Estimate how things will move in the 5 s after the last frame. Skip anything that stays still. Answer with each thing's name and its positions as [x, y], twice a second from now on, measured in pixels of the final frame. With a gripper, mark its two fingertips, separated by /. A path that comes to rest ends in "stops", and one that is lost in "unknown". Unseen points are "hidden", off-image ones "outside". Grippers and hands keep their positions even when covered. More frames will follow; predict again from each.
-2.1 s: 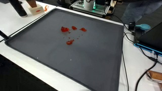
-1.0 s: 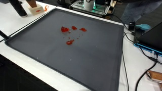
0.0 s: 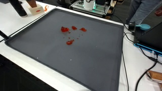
wooden stick: hidden hidden hidden hidden [60, 1] [61, 5] [65, 15] [68, 21] [70, 24] [69, 24] [66, 21]
gripper: outside outside outside outside outside [57, 1]/[59, 0] [62, 12]/[63, 11] [65, 18]/[66, 17] [67, 21]/[68, 21] [66, 21]/[67, 21] [63, 18]/[64, 17]

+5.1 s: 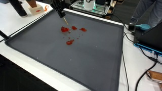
wooden stick: [66, 20] [63, 15] [63, 12] [62, 12] [61, 15] [60, 18] [59, 21] [57, 23] stops
gripper: [63, 17]/[64, 17] [60, 11]/[61, 11] [60, 8]/[62, 8] [60, 8]/[61, 8] [60, 9]/[61, 10] [60, 14]/[60, 15] [58, 19]/[59, 21] [56, 21]/[56, 22] stops

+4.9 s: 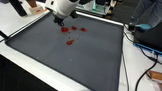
wooden stick: [56, 23] [57, 23] [58, 23] [58, 19] [58, 16] [60, 11] [62, 9] [63, 9] [63, 10] [63, 14] [63, 19]
gripper: [55, 21]/[56, 22] [56, 21]/[56, 22] [57, 20]/[58, 21] [56, 17]/[57, 18] [56, 12]/[57, 13] [58, 7]/[60, 7] [60, 4]/[61, 4] [60, 3]/[62, 4] [60, 3]/[62, 4] [60, 8]/[62, 9] [60, 15]/[62, 16]

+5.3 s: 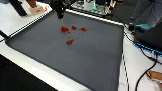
wooden stick: [63, 22] [62, 24] [62, 25] [62, 26] [62, 26] [63, 27] [62, 26] [60, 24] [59, 17] [58, 12] [59, 10]
gripper: [60, 17]/[62, 18] [60, 20]/[61, 20] [60, 21]/[61, 21] [60, 22]/[61, 23] [61, 24]/[62, 24] [61, 24]/[62, 24] [60, 24]/[62, 24] [57, 20]/[59, 21] [55, 13]/[57, 13] [55, 5]/[57, 5] [55, 3]/[57, 4]

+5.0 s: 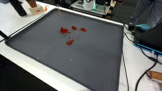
wooden stick: [59, 10] [59, 10] [63, 13] [68, 18] [71, 23] [71, 29] [72, 32] [71, 34] [70, 35] [69, 34] [66, 30]
gripper: [55, 3]/[57, 4] [55, 3]/[57, 3] [59, 7]/[61, 7] [66, 14]/[67, 14] [67, 20]/[69, 19] [68, 26]/[69, 26] [68, 30]/[69, 30] [68, 32]/[69, 31] [67, 31]/[68, 31] [66, 31]/[67, 30] [62, 27]/[63, 26]

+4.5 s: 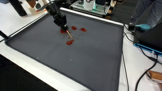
wooden stick: [69, 34] [65, 30] [64, 26] [62, 21] [61, 19] [60, 19] [58, 19] [54, 19] [52, 20] [53, 21] [54, 23]
gripper: [66, 31]/[67, 30] [62, 26]/[63, 26] [59, 21]/[59, 21] [59, 17]/[60, 17] [57, 14]/[59, 15] [57, 14]/[59, 15] [56, 15]/[57, 15] [51, 15]/[52, 16] [50, 15]/[51, 17] [51, 16]/[51, 17] [52, 18]/[52, 19]

